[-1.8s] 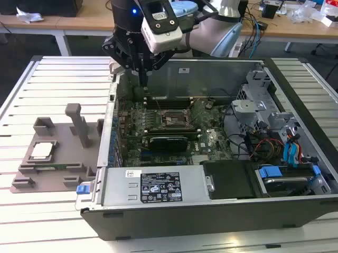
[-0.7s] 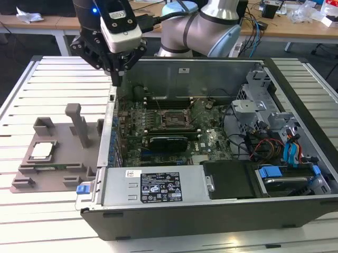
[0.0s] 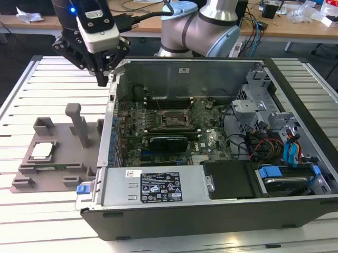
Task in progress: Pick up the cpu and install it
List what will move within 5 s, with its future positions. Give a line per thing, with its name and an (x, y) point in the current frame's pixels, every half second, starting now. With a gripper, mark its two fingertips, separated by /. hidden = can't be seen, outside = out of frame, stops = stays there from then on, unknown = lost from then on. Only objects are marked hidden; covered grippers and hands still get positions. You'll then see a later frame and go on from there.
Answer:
gripper: (105, 85)/(104, 85) (95, 85)/(94, 85) (85, 86)/(85, 86) (77, 86)/(76, 86) (68, 86)/(68, 86) (61, 86)/(61, 86) (55, 86)/(55, 86) (49, 86)/(49, 86) (41, 86)/(41, 86) (32, 86)/(32, 86) (27, 86)/(27, 86)

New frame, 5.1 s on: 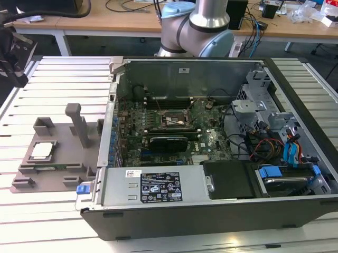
gripper: (26, 87)/(25, 87) (19, 87)/(19, 87) (15, 89)/(15, 89) (13, 91)/(13, 91) (13, 92)/(13, 92) (13, 92)/(12, 92) (14, 92)/(12, 92) (26, 90)/outside (26, 91)/outside (26, 93)/outside (28, 95)/outside

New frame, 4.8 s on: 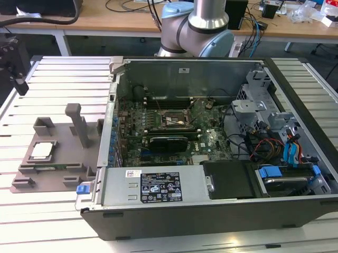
gripper: (27, 95)/outside (28, 96)/outside (29, 98)/outside (31, 100)/(1, 102) (32, 102)/(2, 104) (33, 104)/(3, 106) (34, 106)/(5, 108) (35, 108)/(7, 110) (36, 110)/(8, 111) (37, 112)/(9, 113) (38, 113)/(10, 114)

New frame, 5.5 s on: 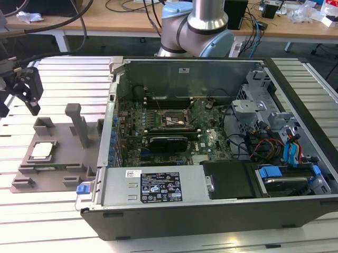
gripper: (39, 114)/(11, 116) (40, 115)/(12, 117) (41, 117)/(13, 118) (42, 119)/(14, 120) (43, 120)/(16, 122) (43, 122)/(17, 123) (44, 123)/(18, 125) (45, 124)/(19, 126) (45, 125)/(19, 127) (47, 127)/(21, 129) (47, 129)/(22, 130)

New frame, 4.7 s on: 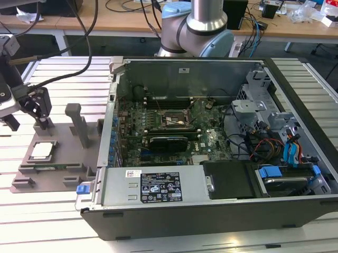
gripper: (47, 128)/(21, 129) (48, 129)/(22, 131) (48, 130)/(23, 132) (50, 133)/(25, 134) (51, 134)/(26, 136) (52, 136)/(27, 137) (52, 137)/(28, 139) (53, 138)/(29, 140) (54, 139)/(30, 141) (55, 141)/(31, 142) (56, 142)/(32, 144)

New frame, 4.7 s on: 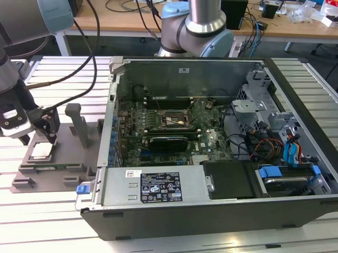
gripper: (55, 141)/(31, 143) (56, 143)/(33, 144) (57, 144)/(33, 146) (57, 145)/(34, 147) (58, 147)/(36, 149) (60, 151)/(38, 152) (60, 151)/(38, 152) (60, 151)/(38, 152) (60, 150)/(38, 152) (59, 148)/(37, 150) (58, 149)/(35, 150)

